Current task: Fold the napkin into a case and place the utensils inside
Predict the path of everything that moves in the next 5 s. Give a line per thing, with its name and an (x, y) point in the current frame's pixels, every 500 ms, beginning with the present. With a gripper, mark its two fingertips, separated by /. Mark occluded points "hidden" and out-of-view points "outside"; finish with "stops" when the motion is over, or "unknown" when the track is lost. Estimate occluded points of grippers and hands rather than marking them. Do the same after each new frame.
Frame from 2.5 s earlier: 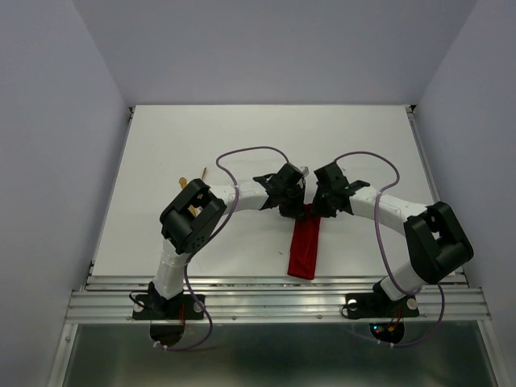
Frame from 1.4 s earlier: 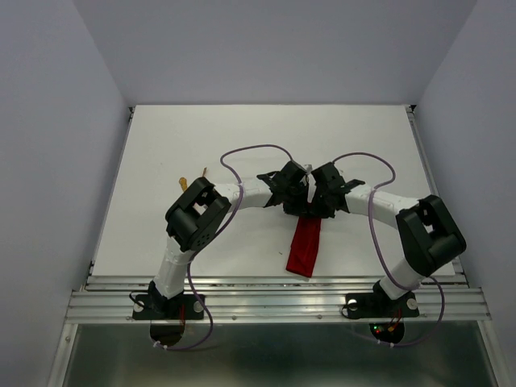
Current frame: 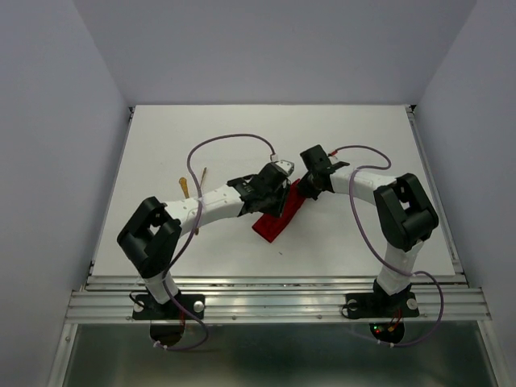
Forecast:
red cloth napkin: (280, 210) (281, 210) (283, 210) (284, 211) (289, 213) (293, 218) stops
robot's left gripper: (273, 208)/(281, 211) (270, 213)/(283, 221) (275, 220)/(284, 227) (277, 221)/(283, 225) (283, 223)/(283, 223) (288, 224)/(288, 224) (291, 228)/(291, 228) (292, 228)/(292, 228) (293, 230)/(293, 230) (298, 230)/(298, 230) (298, 229)/(298, 229)
robot's right gripper: (302, 192)/(302, 192) (302, 192)/(302, 192) (302, 192)/(302, 192) (302, 192)/(302, 192) (301, 190)/(314, 197) (313, 205)/(322, 210) (303, 222)/(308, 225) (303, 222)/(306, 224) (305, 221)/(305, 221) stops

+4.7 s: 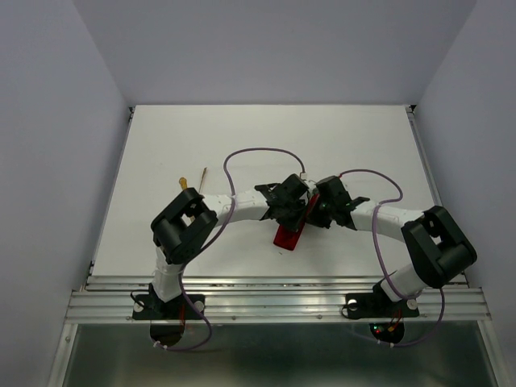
robot's left gripper: (298, 229)/(298, 229) (297, 229)/(298, 230) (294, 219)/(306, 227) (291, 203)/(291, 203) (295, 210)/(295, 210) (301, 209)/(301, 209) (300, 196)/(300, 196) (300, 205)/(300, 205) (305, 207)/(305, 207) (310, 208)/(310, 208) (308, 192)/(308, 192)
robot's right gripper: (304, 219)/(304, 219) (308, 215)/(311, 217) (317, 209)/(323, 213) (321, 199)/(328, 203) (319, 196)/(325, 200) (316, 194)/(322, 197) (320, 189)/(326, 192) (319, 196)/(324, 199) (317, 197)/(322, 199) (317, 198)/(322, 200) (326, 180)/(332, 184)

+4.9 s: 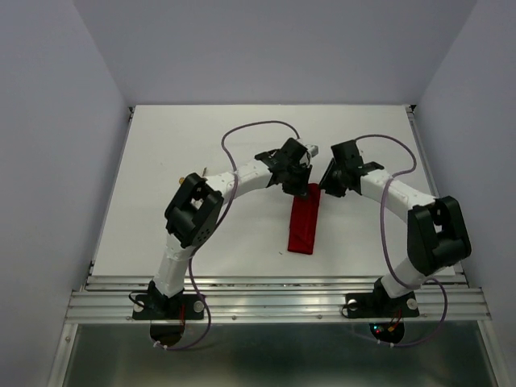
red cloth napkin: (304, 219) (304, 219) (304, 219) (304, 219) (304, 218) (305, 218) (306, 218) (306, 218) (314, 218) (329, 218) (330, 214)
robot's left gripper: (307, 198)/(307, 198) (301, 196)/(321, 202) (301, 214)/(319, 221) (306, 213)/(319, 218) (308, 214)/(317, 218) (310, 210)/(322, 215) (311, 214)/(319, 218) (315, 216)/(315, 216) (321, 207)/(321, 207) (334, 210)/(334, 210) (335, 208)/(335, 208)
robot's right gripper: (321, 187)/(327, 190) (352, 193)/(361, 199) (353, 195)/(363, 202) (353, 195)/(363, 202) (353, 196)/(362, 202) (352, 197)/(361, 204) (351, 197)/(361, 204) (351, 197)/(361, 204) (358, 190)/(367, 198) (366, 186)/(375, 194) (367, 186)/(377, 194)

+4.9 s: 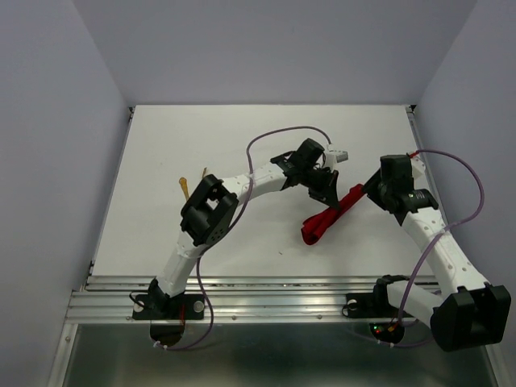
red cloth napkin: (331, 214) (327, 214) (322, 210) (318, 207) (313, 204) (308, 202) (306, 201) (307, 202) (305, 203) stops
robot's left gripper: (339, 207)/(339, 207) (332, 208)/(332, 208) (327, 202)/(327, 202) (321, 198)/(321, 198) (316, 196)/(316, 196) (301, 193)/(307, 192) (288, 181)/(289, 181) (290, 207)/(290, 207) (285, 211)/(285, 211) (286, 198)/(286, 198) (305, 213)/(305, 213)
robot's right gripper: (367, 187)/(376, 195) (366, 188)/(376, 196) (364, 190)/(374, 197) (364, 190)/(374, 197) (364, 191)/(373, 198) (361, 186)/(370, 191) (339, 187)/(342, 188) (325, 180)/(329, 182) (325, 186)/(328, 187) (316, 179)/(320, 181) (320, 181)/(324, 182)

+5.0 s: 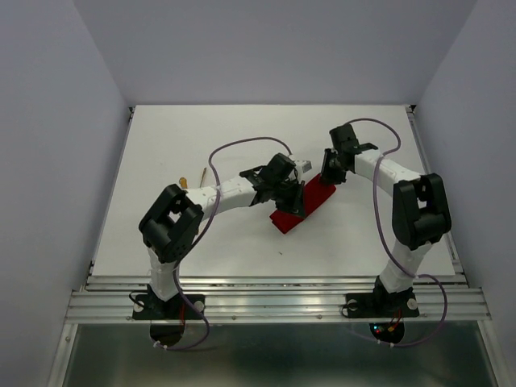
red cloth napkin: (303, 204) (300, 203) (286, 205) stops
gold fork: (199, 193) (199, 193) (199, 193) (199, 193) (199, 193) (199, 193) (200, 193) (228, 193) (238, 194) stops
robot's left gripper: (304, 215)/(304, 215) (288, 218)/(288, 218) (276, 213)/(276, 213) (263, 185)/(263, 185) (192, 171)/(205, 166) (193, 188)/(207, 185) (203, 189)/(205, 189) (232, 190)/(232, 190) (234, 192)/(245, 187) (217, 182)/(231, 180) (227, 195)/(240, 196)
robot's right gripper: (320, 181)/(324, 182) (319, 191)/(323, 192) (304, 192)/(308, 193) (300, 177)/(313, 180) (316, 185)/(333, 188) (316, 191)/(334, 196) (315, 189)/(332, 194) stops

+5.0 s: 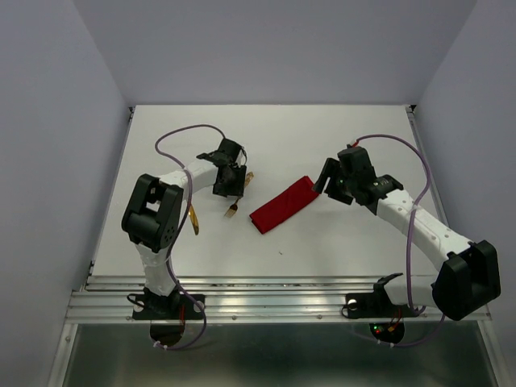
red cloth napkin: (285, 205) (285, 205) (285, 205) (285, 205) (280, 208) (272, 214) (272, 214) (272, 214) (271, 213) (269, 214) (267, 215)
gold fork: (239, 194) (237, 193) (242, 192) (255, 196) (260, 205) (260, 218) (256, 219) (256, 221) (257, 224) (260, 217) (262, 214)
robot's left gripper: (227, 195)/(240, 196) (236, 196)/(236, 196) (241, 195)/(241, 195) (253, 197)/(253, 197) (263, 206)/(263, 206) (259, 221)/(259, 221) (254, 221)/(254, 221) (256, 226)/(256, 226) (255, 227)/(255, 227) (259, 219)/(259, 219) (260, 216)/(260, 216)
robot's right gripper: (314, 187)/(331, 194) (314, 189)/(330, 195) (310, 186)/(321, 190) (315, 176)/(318, 178) (307, 182)/(309, 183) (292, 177)/(296, 178) (297, 168)/(303, 169) (299, 173)/(303, 174) (296, 183)/(300, 184) (293, 185)/(296, 186) (291, 186)/(294, 187)

